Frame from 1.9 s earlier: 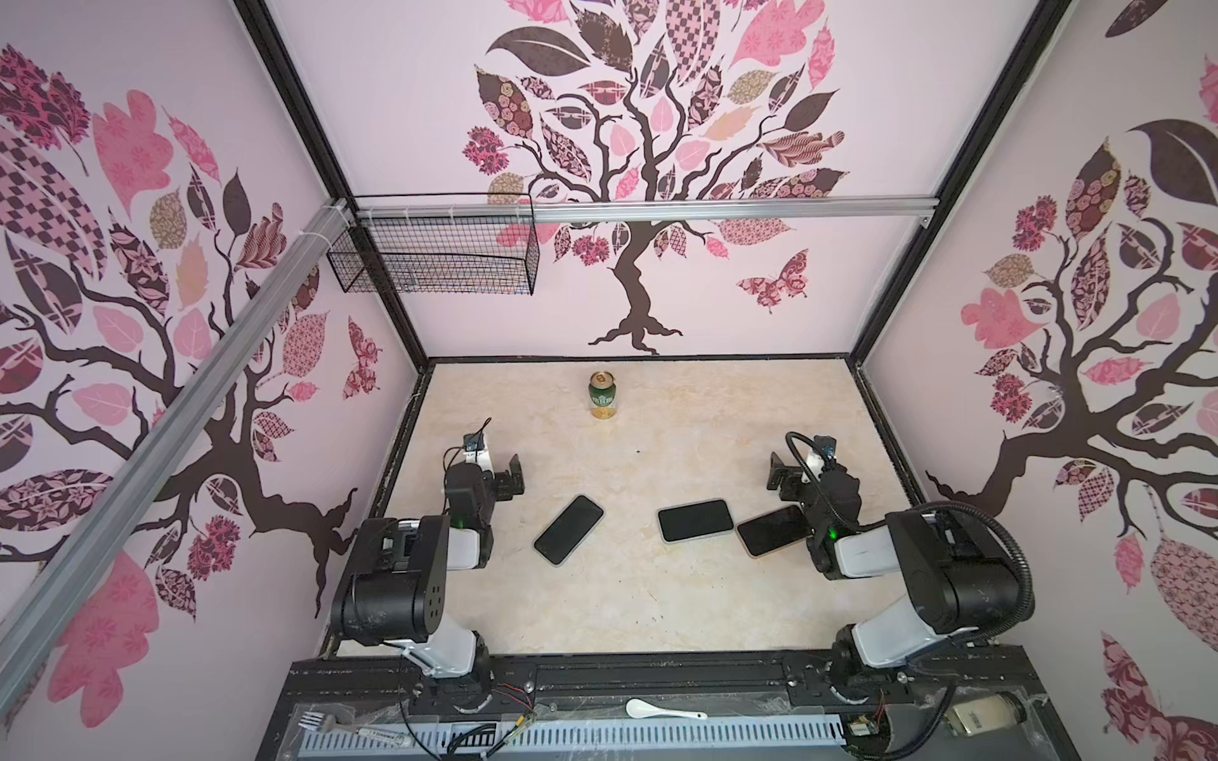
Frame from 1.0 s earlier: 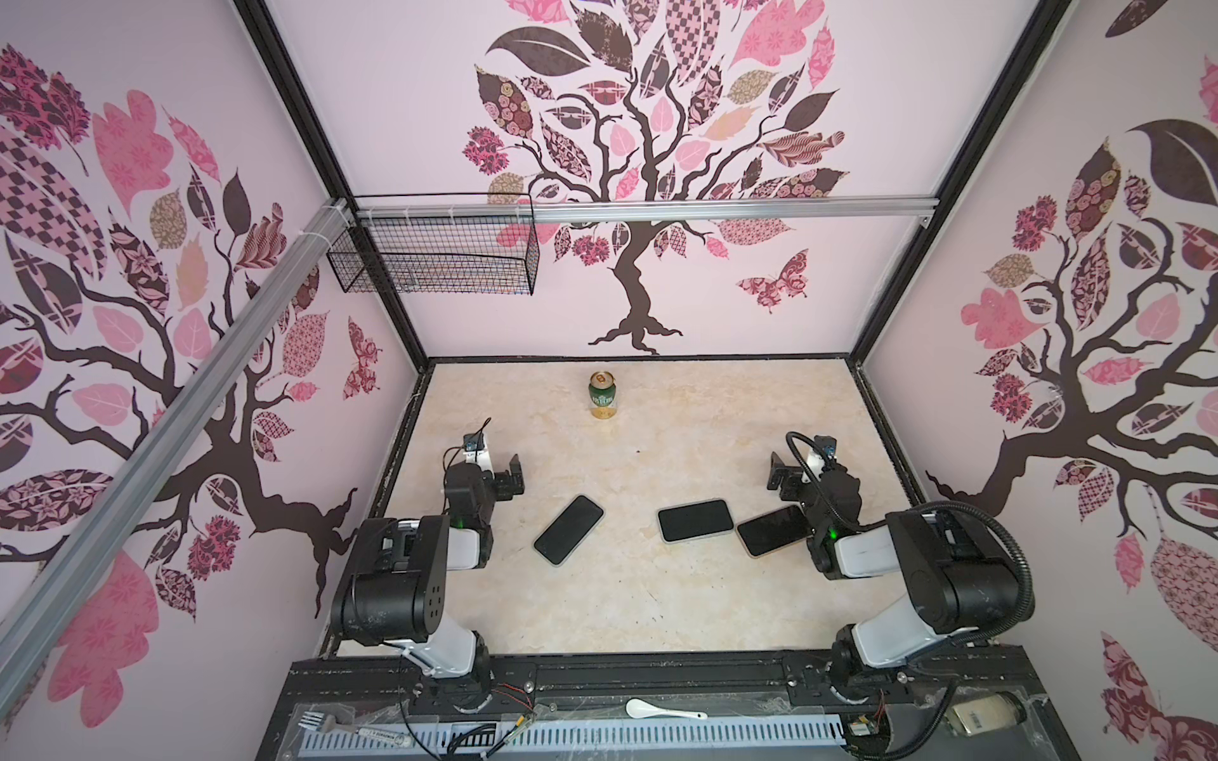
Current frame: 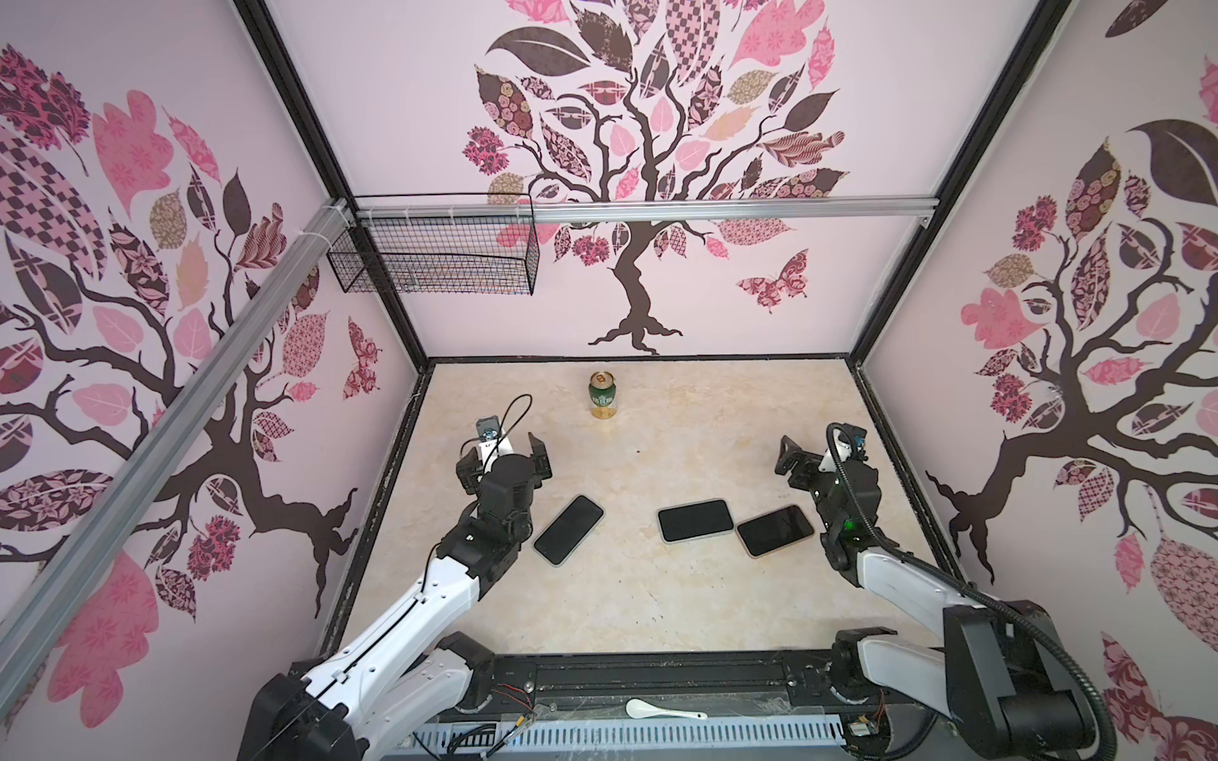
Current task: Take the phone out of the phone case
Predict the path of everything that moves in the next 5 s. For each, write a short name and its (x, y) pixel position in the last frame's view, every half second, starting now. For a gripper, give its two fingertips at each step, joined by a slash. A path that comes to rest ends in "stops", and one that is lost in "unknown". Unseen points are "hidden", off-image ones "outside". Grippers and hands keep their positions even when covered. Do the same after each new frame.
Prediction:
black smartphone: (569, 529) (569, 529) (569, 529) (569, 529) (569, 529) (572, 531) (577, 533) (579, 533) (578, 532) (579, 527) (593, 512)
light blue phone case: (569, 529) (569, 529) (569, 529) (569, 529) (569, 529) (572, 531) (577, 533) (579, 533) (578, 532) (579, 527) (593, 512)
robot's left gripper: (478, 448)/(531, 435) (499, 492)/(548, 478) (514, 510)/(553, 493) (531, 533)/(573, 517) (538, 534)/(583, 526) (537, 540)/(582, 533) (554, 547)/(600, 546) (552, 547)/(596, 549) (555, 548)/(593, 550) (556, 548)/(591, 548) (575, 532)/(609, 534)
robot's right gripper: (783, 438)/(827, 447) (759, 456)/(792, 475) (677, 497)/(718, 501) (667, 495)/(710, 499) (672, 500)/(715, 504) (672, 500)/(715, 504) (673, 501)/(716, 505) (674, 500)/(717, 505) (675, 499)/(717, 503) (683, 494)/(725, 500) (673, 483)/(705, 494)

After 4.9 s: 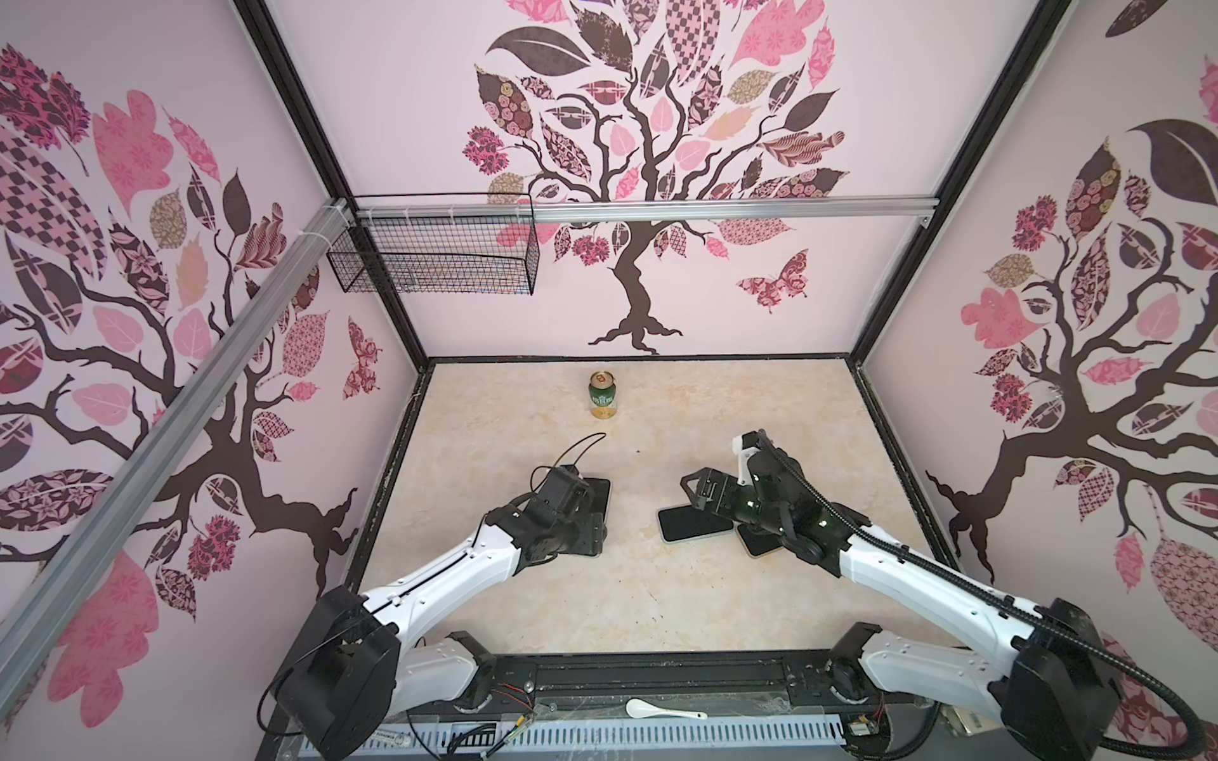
black smartphone: (588, 514) (611, 504) (625, 510) (635, 512) (639, 512) (679, 482) (695, 457) (689, 465) (686, 480) stops
light blue phone case: (588, 514) (611, 504) (625, 510) (635, 512) (639, 512) (679, 482) (695, 457) (689, 465) (686, 480) stops
robot's left gripper: (569, 533)/(603, 533) (593, 523)/(626, 529) (608, 529)/(640, 540) (616, 528)/(647, 542) (616, 527)/(648, 541) (603, 486)/(650, 500) (610, 471)/(651, 482) (622, 472)/(656, 495) (657, 501)/(672, 524) (667, 502)/(674, 517) (670, 503)/(673, 509)
robot's right gripper: (680, 482)/(715, 493) (649, 480)/(671, 489) (643, 486)/(657, 492) (642, 494)/(649, 497) (646, 495)/(649, 496) (688, 459)/(692, 458) (707, 438)/(710, 436) (703, 443)/(703, 439) (707, 455)/(705, 450) stops

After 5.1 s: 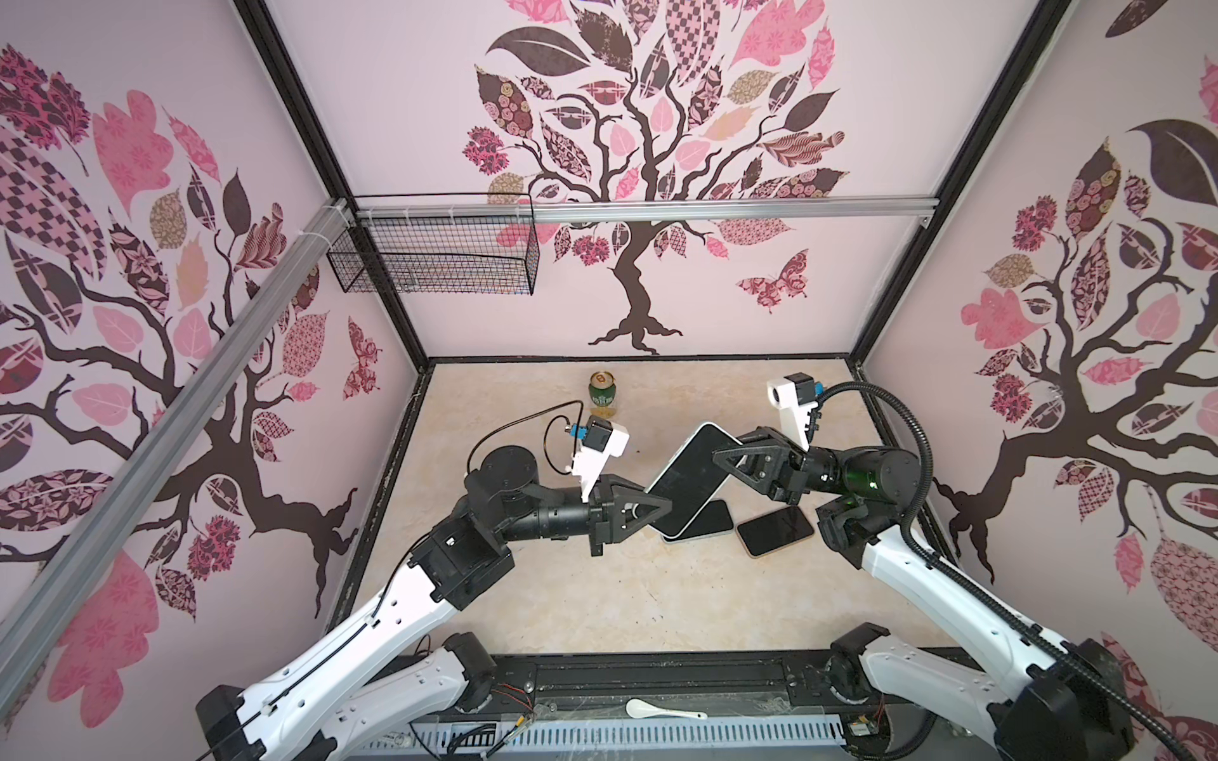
black smartphone: (691, 479) (684, 480) (656, 476) (644, 490) (640, 513) (644, 528) (647, 513) (641, 502) (638, 508) (639, 517) (639, 521)
light blue phone case: (691, 479) (684, 480) (656, 476) (644, 488) (639, 511) (644, 526) (647, 511) (640, 500) (638, 506) (639, 516) (639, 519)
robot's left gripper: (670, 503)/(672, 507) (664, 502)/(666, 506) (637, 499)/(640, 503) (624, 500)/(628, 505) (616, 519)/(619, 524) (615, 546)/(617, 553) (619, 513)/(621, 519) (617, 500)/(620, 506) (614, 512)/(617, 517) stops
robot's right gripper: (713, 457)/(710, 453) (723, 463)/(707, 435) (720, 431)/(730, 404) (710, 443)/(718, 412) (702, 499)/(702, 467) (699, 528)/(696, 497) (699, 531)/(696, 498) (694, 523)/(692, 486) (689, 525)/(686, 482) (684, 531)/(679, 495) (682, 537)/(678, 511)

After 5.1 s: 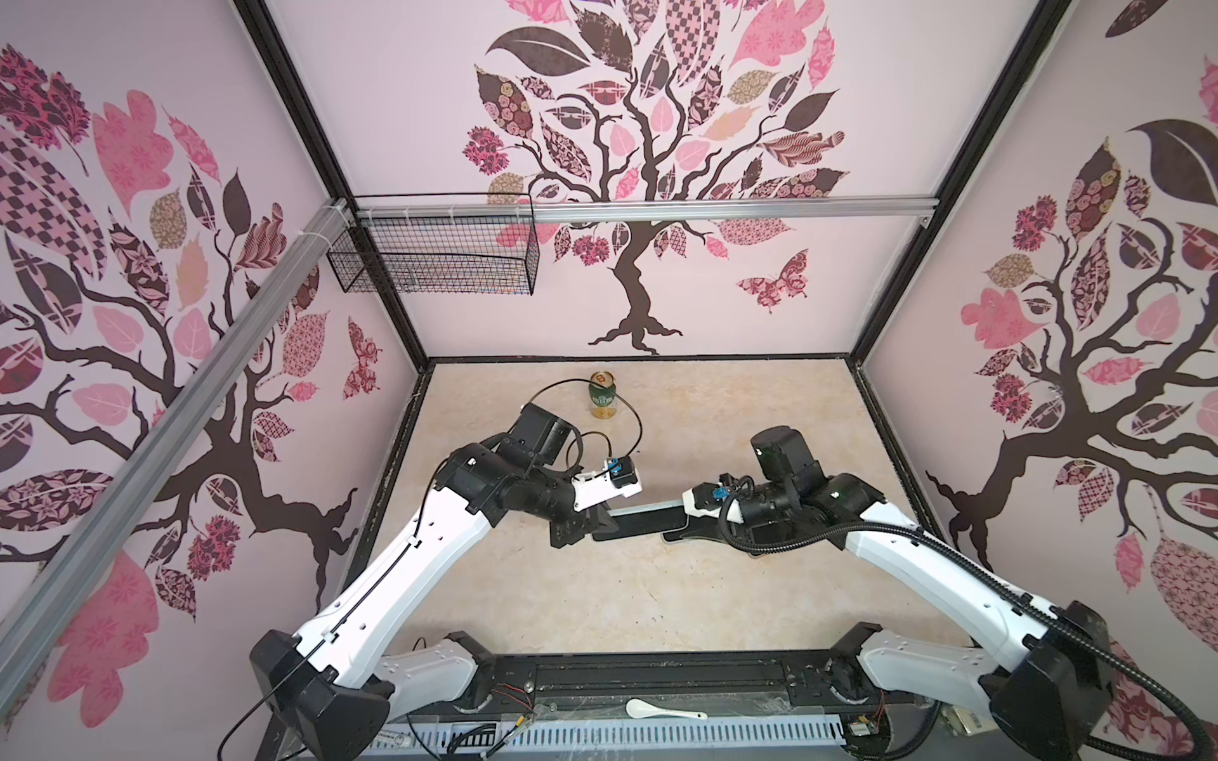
robot's right gripper: (681, 537)/(677, 513) (680, 533)/(678, 519) (680, 533)/(678, 522) (680, 535)/(679, 527) (680, 539)/(678, 532) (685, 538)/(684, 538) (689, 536)/(687, 510) (683, 546)/(680, 520) (681, 541)/(678, 525) (680, 539)/(678, 530) (683, 545)/(681, 537)

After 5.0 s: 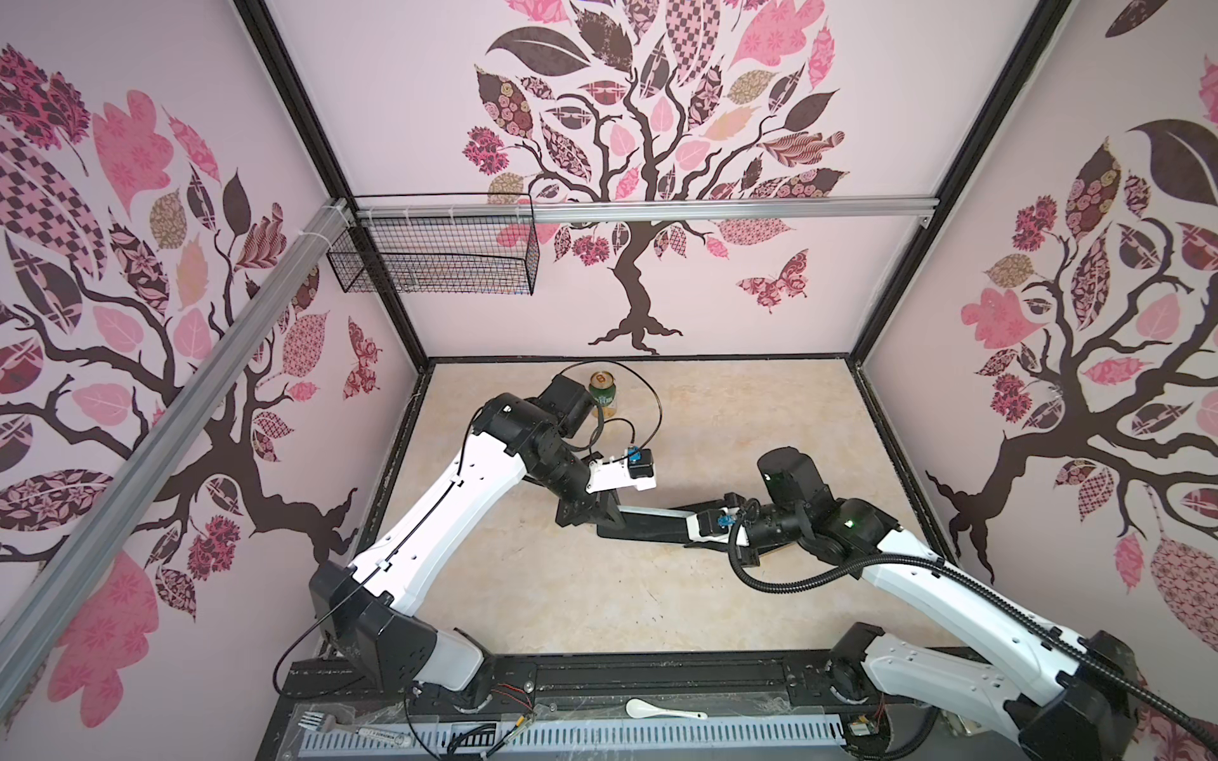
black smartphone: (645, 525) (649, 519) (647, 527) (657, 537) (652, 524) (648, 511) (650, 496) (653, 480) stops
light blue phone case: (645, 523) (649, 517) (647, 525) (657, 535) (652, 521) (648, 507) (650, 492) (653, 476) stops
robot's left gripper: (622, 518)/(622, 524) (625, 510)/(625, 515) (624, 516)/(623, 521) (631, 523)/(630, 528) (621, 509)/(621, 514) (621, 510)/(621, 517) (626, 491)/(627, 497) stops
robot's right gripper: (683, 545)/(681, 537) (684, 542)/(683, 534) (683, 545)/(682, 538) (675, 504)/(675, 504) (698, 503)/(702, 488) (698, 521)/(703, 497) (700, 507)/(709, 486) (702, 485)/(712, 465) stops

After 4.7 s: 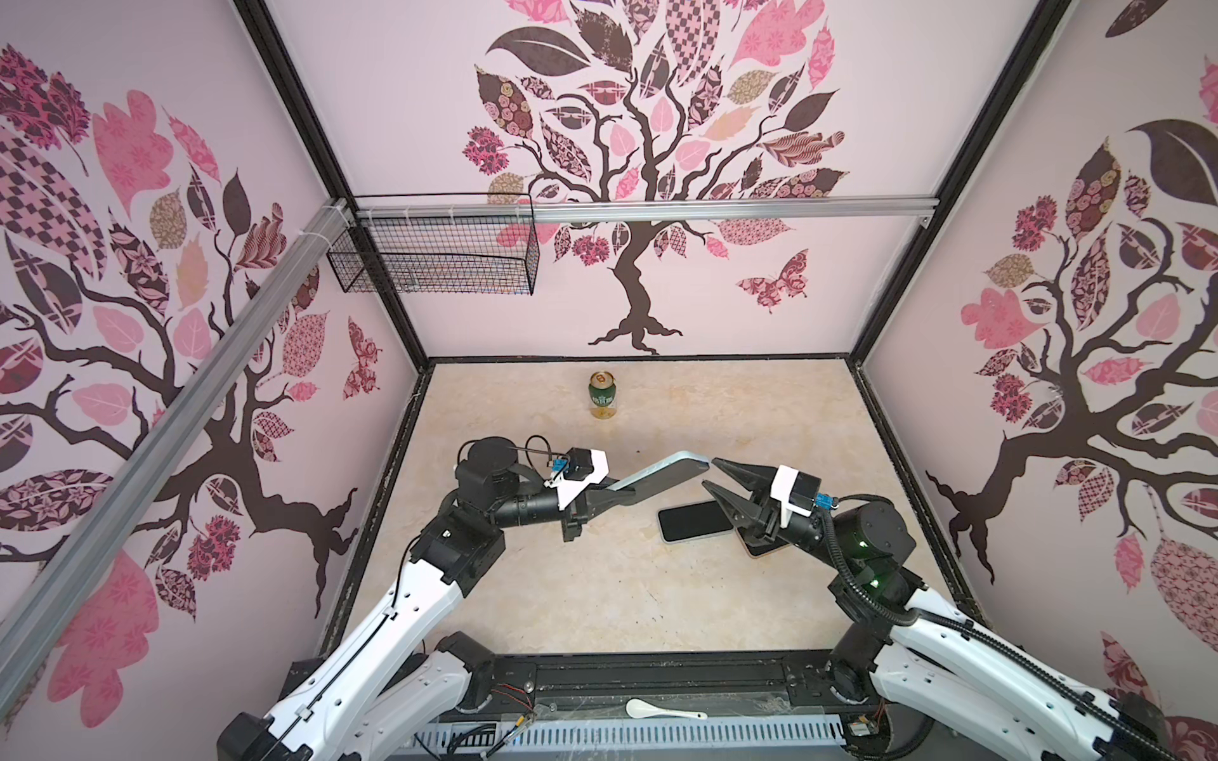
black smartphone: (658, 479) (661, 484) (664, 488) (666, 483) (669, 473) (666, 469) (667, 471) (668, 474) (671, 484) (676, 497) (685, 484)
robot's left gripper: (633, 488)/(635, 494) (633, 488)/(634, 495) (637, 498)/(638, 505) (636, 488)/(637, 495) (644, 485)/(645, 492) (641, 478)/(643, 485) (644, 483)/(646, 490) (644, 486)/(646, 493) (646, 491)/(647, 498) (648, 501)/(649, 508) (660, 500)/(660, 507)
robot's right gripper: (704, 482)/(713, 462) (699, 483)/(709, 463) (692, 486)/(700, 466) (705, 479)/(716, 458) (708, 481)/(719, 457) (716, 482)/(728, 459) (710, 484)/(721, 461) (707, 481)/(717, 459) (703, 487)/(711, 463) (699, 506)/(702, 485) (703, 509)/(700, 486)

